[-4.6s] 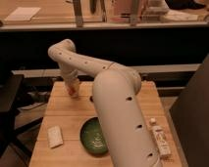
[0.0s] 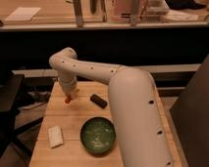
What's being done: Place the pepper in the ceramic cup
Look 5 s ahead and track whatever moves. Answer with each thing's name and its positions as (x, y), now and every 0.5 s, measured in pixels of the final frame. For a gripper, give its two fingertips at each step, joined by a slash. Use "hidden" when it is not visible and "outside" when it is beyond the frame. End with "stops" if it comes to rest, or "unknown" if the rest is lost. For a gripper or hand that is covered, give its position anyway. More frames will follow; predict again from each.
small red pepper: (68, 99) (70, 99) (70, 96) (70, 93) (69, 90) (69, 87) (69, 84) (67, 81) (62, 77) stops
robot's right gripper: (69, 99)/(68, 99) (71, 100)/(70, 99) (72, 99)/(71, 99) (70, 99)/(69, 98) (68, 99)/(66, 98) (66, 99)/(65, 98) (68, 90)/(67, 89) (69, 80)/(67, 79) (62, 75)/(60, 75) (62, 77)/(61, 76) (61, 78)/(60, 77)

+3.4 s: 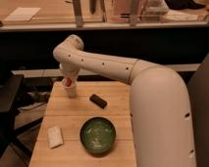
small red pepper: (69, 82) (63, 77) (61, 76) (61, 78) (64, 79) (64, 79) (65, 79) (65, 80) (66, 80) stops
robot's right gripper: (69, 82)/(67, 81) (63, 76)/(62, 75) (61, 77)/(58, 76) (62, 77)/(61, 77) (64, 78)/(62, 77) (64, 78)/(63, 78) (65, 79)/(62, 78) (67, 80)/(62, 78) (69, 81)/(62, 78) (70, 82)/(62, 78) (71, 82)/(61, 77)

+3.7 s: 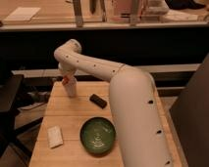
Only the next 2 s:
small red pepper: (65, 80) (66, 81) (66, 81) (68, 82) (69, 85)
robot's right gripper: (67, 80)/(63, 78) (69, 81)/(63, 78) (70, 82)/(62, 78) (71, 82)/(61, 77) (72, 83)/(61, 77)

